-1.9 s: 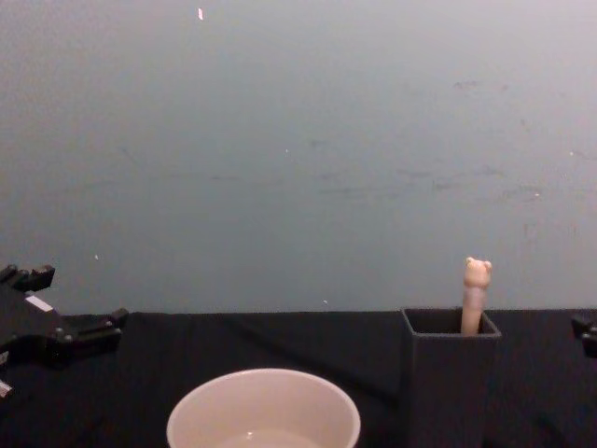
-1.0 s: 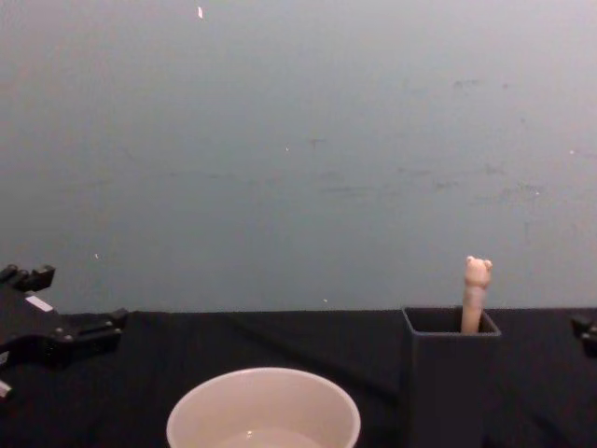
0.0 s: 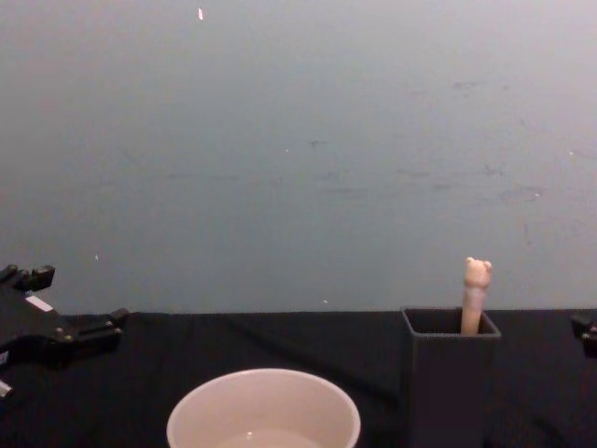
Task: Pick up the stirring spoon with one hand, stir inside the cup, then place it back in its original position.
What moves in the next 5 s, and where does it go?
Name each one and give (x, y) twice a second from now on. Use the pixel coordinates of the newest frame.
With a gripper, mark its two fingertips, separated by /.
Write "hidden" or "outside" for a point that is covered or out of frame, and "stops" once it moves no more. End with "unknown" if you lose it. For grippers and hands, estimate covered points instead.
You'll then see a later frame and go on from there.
spoon with bear-shaped handle: (468, 348) (468, 348) (468, 348) (468, 348) (468, 348) (468, 348) (468, 348) (468, 348) (468, 344) (464, 311) (456, 233)
robot's right gripper: (583, 324)/outside (583, 324)/outside (577, 323)/outside (547, 302)/outside (485, 304)/(539, 279) (444, 294)/(499, 276) (437, 295)/(492, 276) (447, 290)/(482, 278) (463, 286)/(474, 282) (458, 263)/(470, 259) (471, 157)/(483, 155)

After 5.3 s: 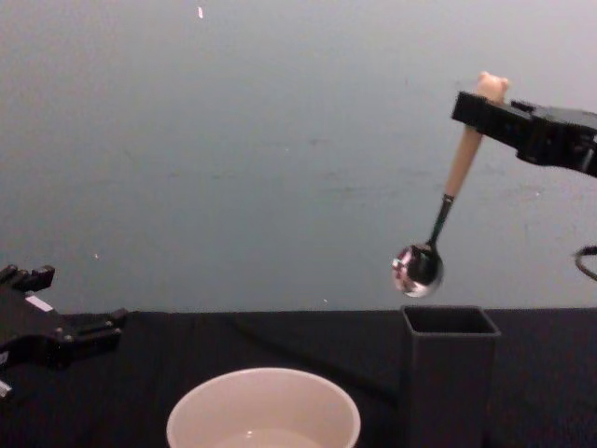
spoon with bear-shaped handle: (451, 187) (362, 217) (327, 276) (291, 336) (290, 355) (290, 371) (281, 382) (270, 352) (293, 349) (316, 370) (274, 389)
robot's right gripper: (464, 107)/(476, 106) (368, 135)/(380, 132) (300, 241)/(313, 234) (274, 284)/(286, 275) (277, 286)/(290, 277) (308, 300)/(320, 289) (263, 319)/(275, 306) (260, 280)/(273, 271) (279, 281)/(292, 272) (311, 295)/(323, 284) (258, 320)/(272, 307)

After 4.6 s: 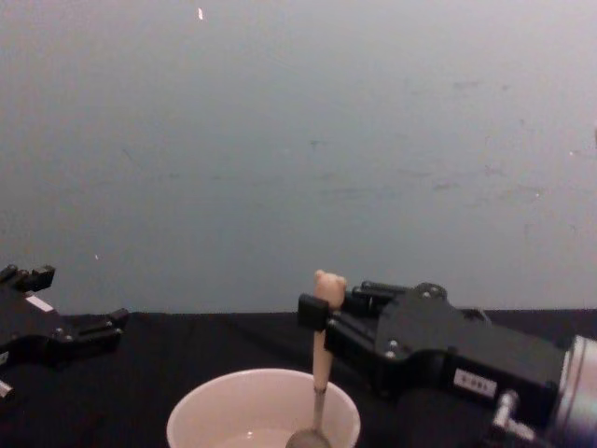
spoon with bear-shaped handle: (320, 375) (262, 392) (279, 368) (300, 349) (332, 357) (284, 389) (266, 364) (279, 353) (278, 365) (272, 381) (274, 373)
robot's right gripper: (309, 303)/(321, 292) (248, 317)/(262, 305) (264, 279)/(277, 269) (284, 279)/(297, 270) (324, 284)/(336, 275) (278, 323)/(291, 310) (249, 294)/(263, 284) (271, 287)/(284, 277) (296, 289)/(309, 279) (283, 317)/(297, 305) (245, 296)/(259, 285)

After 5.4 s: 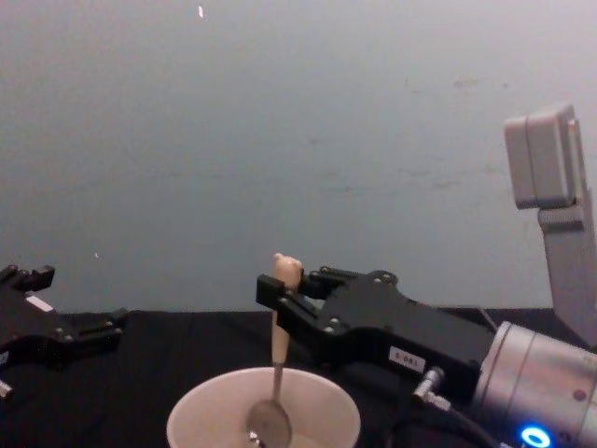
spoon with bear-shaped handle: (279, 354) (287, 347) (352, 289) (416, 231) (468, 191) (474, 224) (451, 295) (441, 339) (441, 346) (445, 348) (457, 349)
robot's right gripper: (268, 287)/(281, 277) (277, 280)/(290, 271) (318, 170)/(331, 164) (422, 82)/(434, 76) (476, 121)/(488, 115) (477, 149)/(489, 143) (449, 224)/(460, 218) (433, 275)/(444, 269) (430, 286)/(442, 280) (419, 288)/(448, 274) (407, 294)/(460, 268)

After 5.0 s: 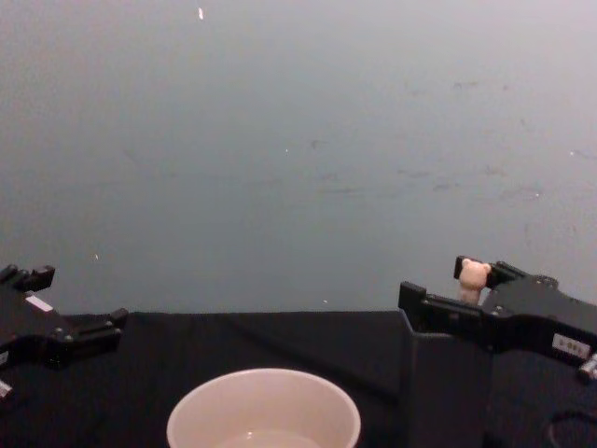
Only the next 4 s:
robot's right gripper: (407, 294)/(460, 268) (410, 271)/(466, 245) (513, 115)/(583, 104) (494, 285)/(561, 265) (485, 324)/(550, 303) stops

